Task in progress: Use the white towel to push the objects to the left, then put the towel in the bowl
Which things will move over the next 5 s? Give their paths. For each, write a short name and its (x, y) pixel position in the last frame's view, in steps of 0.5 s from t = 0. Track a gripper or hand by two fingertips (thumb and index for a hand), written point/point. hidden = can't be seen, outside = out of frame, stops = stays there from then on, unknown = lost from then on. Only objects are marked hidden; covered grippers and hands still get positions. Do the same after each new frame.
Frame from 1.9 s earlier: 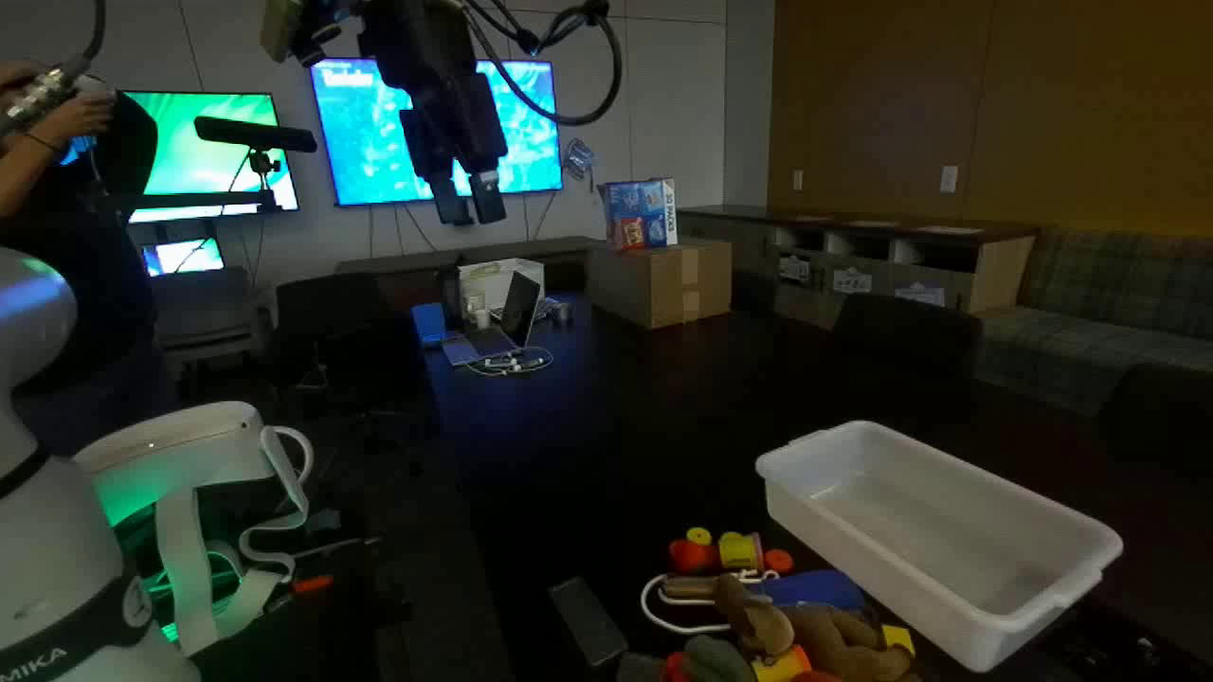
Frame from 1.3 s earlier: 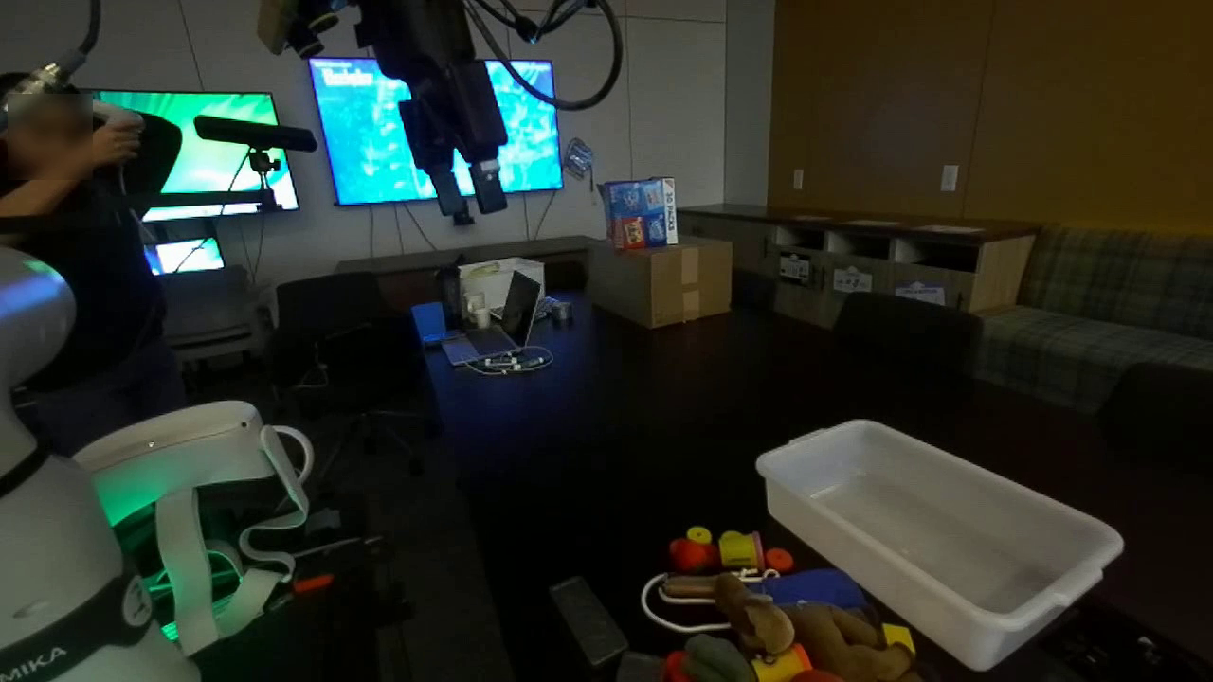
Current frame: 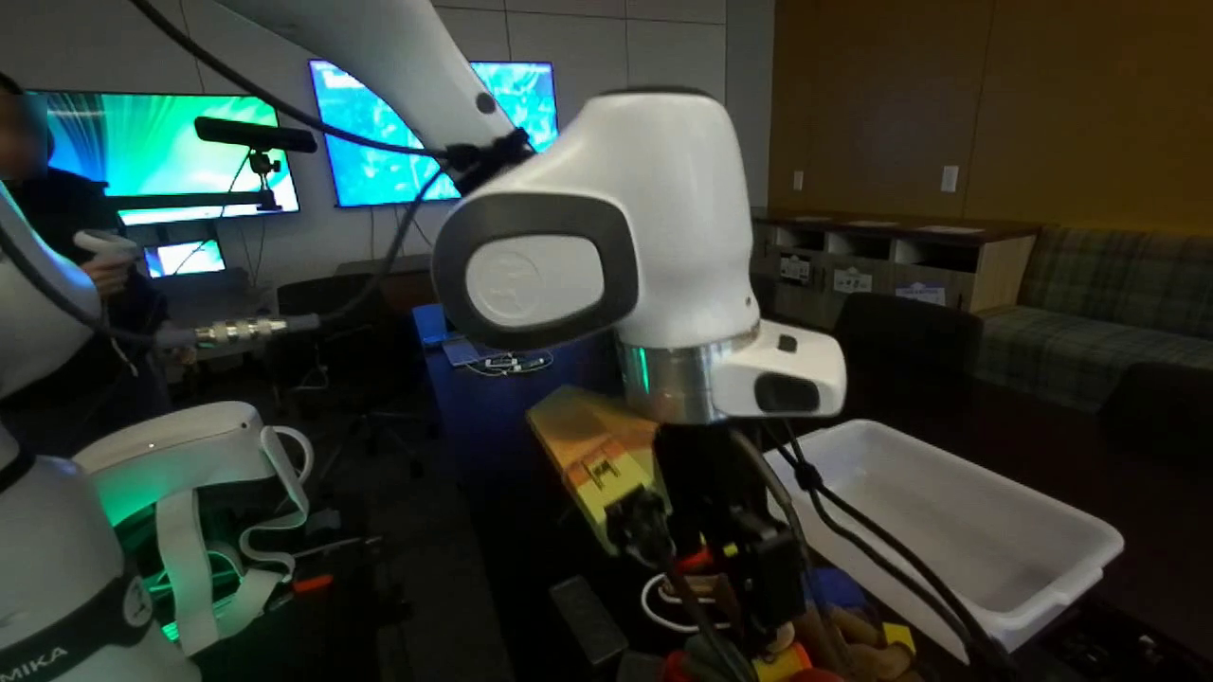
hand on the right: outside (176, 354)/(174, 373) (177, 354)/(176, 374) (178, 353)/(176, 374) (176, 350)/(174, 371) (176, 350)/(174, 371) outside (190, 372)/(185, 392) stops
gripper: (762, 634)/(693, 555) outside outside outside outside outside outside outside outside outside outside

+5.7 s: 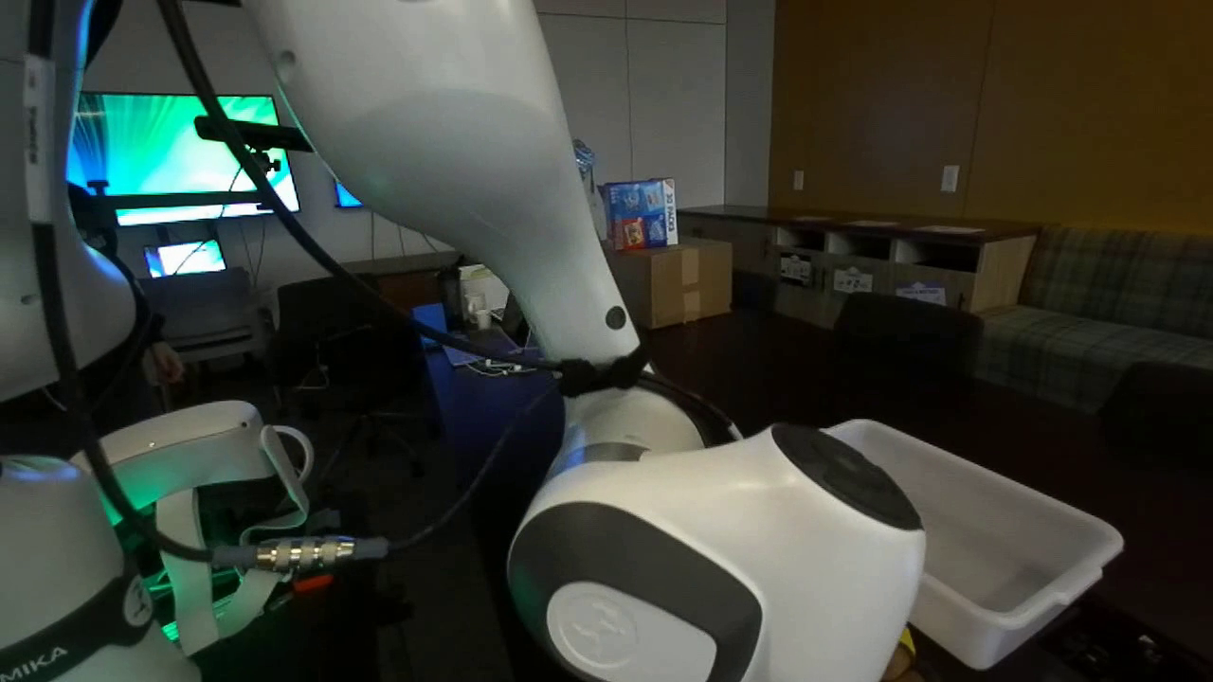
white towel: hidden hidden hidden hidden (544, 625) (526, 577) (524, 546) (548, 559) (572, 571) (697, 604) (808, 645)
red and green plush toy: hidden hidden hidden (743, 654) (712, 619) (673, 546) hidden hidden hidden hidden (654, 506)
red lid: hidden hidden hidden (696, 549) (683, 533) (629, 527) hidden hidden hidden hidden (595, 532)
hand on the left: outside outside outside (193, 278)/(214, 290) (214, 271)/(234, 281) (236, 250)/(253, 260) outside outside outside outside (159, 261)/(178, 274)
hand on the right: (180, 362)/(176, 383) (181, 362)/(177, 383) (182, 362)/(178, 383) (193, 354)/(189, 373) (200, 347)/(196, 365) outside outside outside (209, 358)/(203, 377) (203, 358)/(197, 377) (195, 359)/(190, 378)
gripper: outside outside outside outside (546, 655)/(528, 646) (503, 551)/(488, 547) (504, 497)/(489, 494) (532, 485)/(515, 480) (569, 509)/(548, 500) (683, 568)/(655, 554) (822, 615)/(810, 609)

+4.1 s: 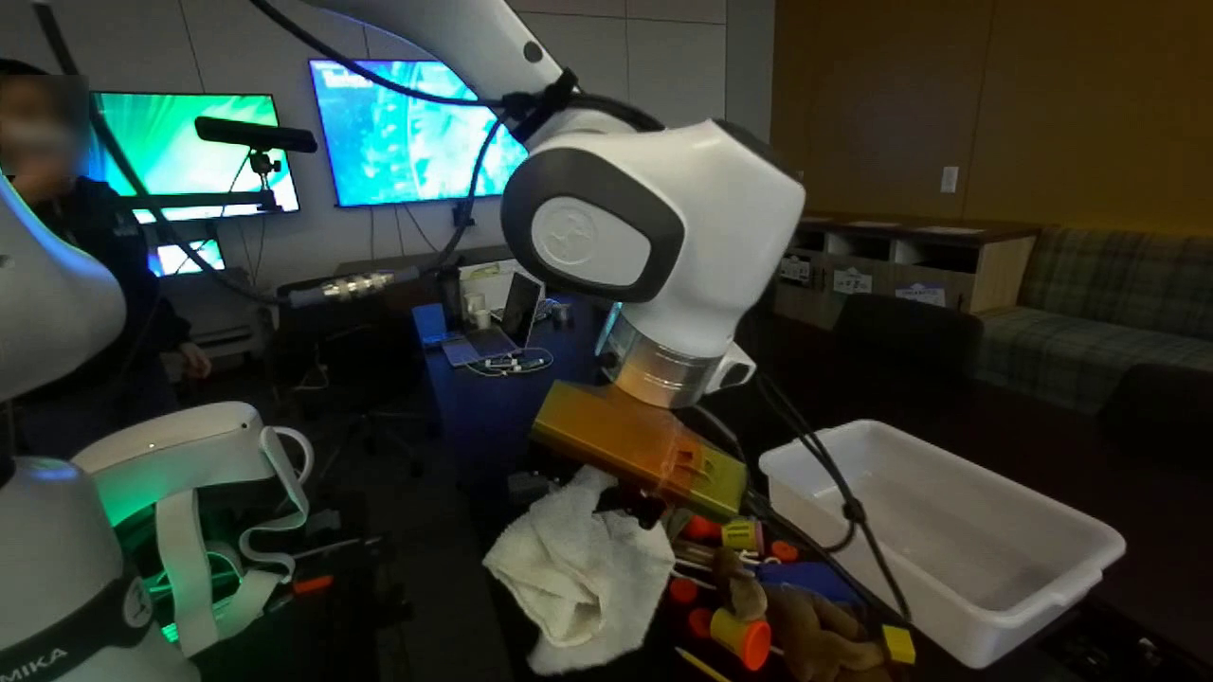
white towel: (578, 574) (740, 615) (802, 655) hidden (758, 665) (731, 647) (687, 600) (635, 544) (607, 507) (609, 503) (608, 529)
brown plush toy: (800, 621) hidden (800, 621) (800, 621) (800, 619) (788, 602) (764, 573) (732, 542) (715, 527) stops
blue flat case: (806, 582) hidden hidden hidden (806, 582) (803, 571) (801, 556) (786, 544) (775, 538) stops
yellow play-dough cup: (741, 534) hidden (741, 534) hidden hidden (741, 517) (742, 495) (743, 471) (740, 456) (734, 447) (732, 445)
orange lid: (783, 549) hidden hidden hidden (783, 549) (786, 545) (793, 531) stops
red and green plush toy: hidden (654, 506) (654, 506) hidden hidden hidden (682, 487) (664, 471) (650, 458) (648, 458) hidden
red lid: hidden (595, 532) (595, 532) (595, 532) (595, 532) (595, 532) (592, 531) hidden hidden hidden (570, 496)
hand on the left: outside (155, 250)/(174, 263) (162, 272)/(181, 284) (181, 287)/(201, 298) (208, 288)/(227, 300) (238, 287)/(257, 298) (262, 281)/(280, 290) (274, 265)/(290, 272) (252, 232)/(268, 240) (176, 206)/(194, 216) (99, 184)/(118, 195)
gripper: (586, 522)/(564, 512) (727, 577)/(712, 569) (832, 646)/(818, 638) outside outside (681, 649)/(674, 645) (656, 589)/(650, 587) (604, 529)/(599, 527) (577, 487)/(573, 485) (595, 469)/(590, 467) (609, 509)/(602, 506)

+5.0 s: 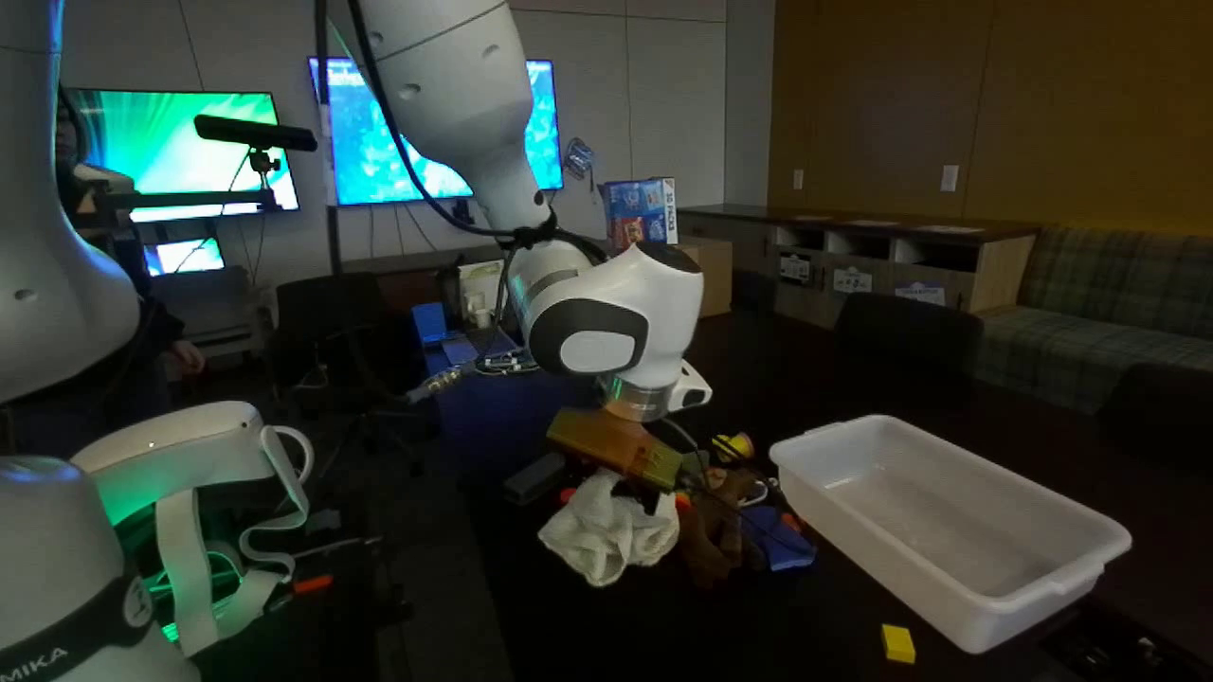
white towel: (608, 529) (717, 625) (895, 657) hidden hidden hidden (883, 661) (823, 615) (757, 557) (712, 508) (700, 487)
white plastic tub: (948, 527) (948, 527) (948, 527) (948, 527) (948, 527) (949, 523) (939, 503) (922, 486) stops
brown plush toy: (715, 527) (715, 527) (715, 527) (715, 527) (715, 527) (715, 527) (712, 527) (692, 522) (651, 504) (609, 481) (607, 477)
yellow block: (898, 642) (898, 642) hidden hidden hidden hidden hidden hidden hidden (695, 540) (686, 536)
red and green plush toy: hidden (641, 458) (641, 458) (641, 458) (641, 458) (641, 458) (641, 458) (634, 457) (610, 450) (578, 438) (569, 436)
hand on the left: (99, 184)/(118, 195) (122, 219)/(141, 232) (189, 258)/(212, 269) (219, 292)/(241, 304) (246, 322)/(266, 333) (252, 320)/(271, 332) outside outside (268, 250)/(284, 258) (266, 233)/(282, 241) (222, 205)/(240, 215)
gripper: (609, 509)/(602, 506) (735, 601)/(724, 595) (929, 661)/(916, 653) outside/(978, 677) outside outside (946, 658)/(939, 651) (823, 576)/(818, 572) (713, 512)/(708, 509) (652, 466)/(649, 463) (654, 439)/(651, 436)

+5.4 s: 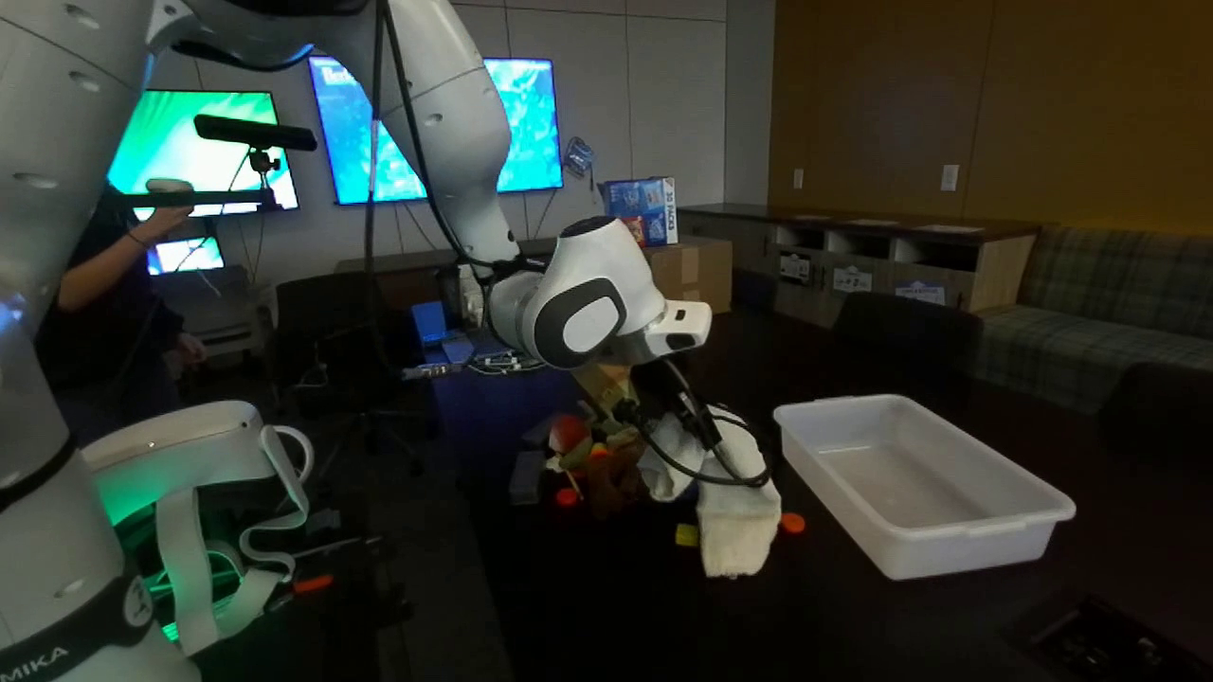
white towel: (718, 489) (730, 565) (734, 631) (698, 628) (688, 608) (702, 566) (700, 523) (676, 482) (705, 478) (748, 485) (768, 528)
brown plush toy: (608, 477) hidden hidden hidden hidden (608, 474) (602, 466) (598, 456) stops
blue flat case: hidden hidden hidden (667, 477) (667, 477) (667, 474) (656, 461) hidden hidden (646, 451) hidden
hand on the left: (172, 201)/(191, 210) (166, 234)/(185, 244) (167, 265)/(186, 275) (212, 279)/(231, 288) (248, 288)/(267, 295) (274, 286)/(291, 294) (272, 252)/(288, 261) (259, 226)/(275, 236) (216, 212)/(235, 221) (166, 200)/(187, 209) (192, 231)/(212, 240)
gripper: (701, 442)/(697, 439) (763, 525)/(758, 521) (702, 619)/(695, 615) (636, 620)/(629, 617) (632, 591)/(625, 591) (651, 544)/(646, 545) (661, 508)/(656, 510) (630, 449)/(624, 450) (673, 424)/(667, 425) (746, 426)/(739, 427) (797, 486)/(789, 485)

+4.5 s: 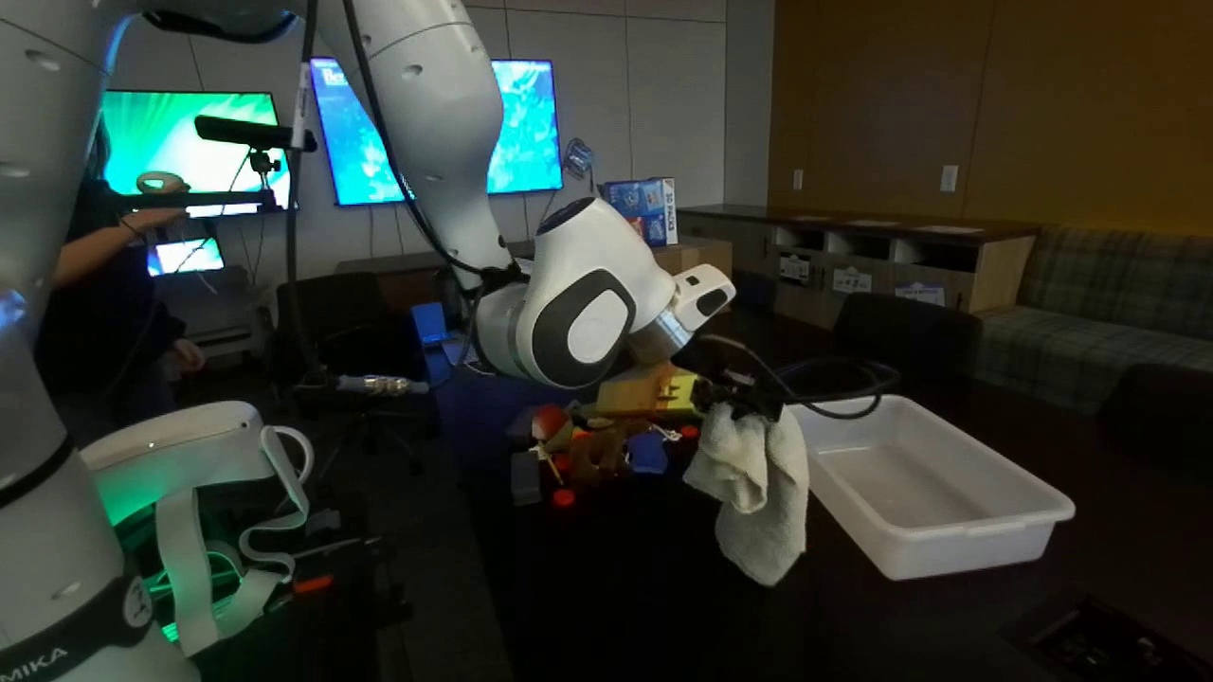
white towel: (751, 485) (769, 531) (788, 577) (807, 612) (827, 623) (826, 608) (802, 563) (778, 519) (752, 474) (725, 430) (772, 359)
yellow block: hidden hidden hidden hidden hidden hidden hidden (697, 479) (691, 472) (680, 462) (677, 458)
hand on the left: (163, 199)/(184, 208) (194, 233)/(214, 242) (224, 267)/(244, 277) (257, 292)/(276, 302) (295, 299)/(312, 309) (317, 297)/(334, 306) (324, 284)/(340, 293) (330, 271)/(345, 279) outside outside outside
gripper: (752, 428)/(745, 428) (796, 491)/(788, 490) (766, 535)/(758, 534) (789, 578)/(780, 577) (814, 626)/(806, 624) (818, 581)/(812, 578) (804, 540)/(799, 538) (776, 507)/(771, 506) (713, 461)/(709, 459) (697, 399)/(693, 398) (771, 312)/(767, 311)

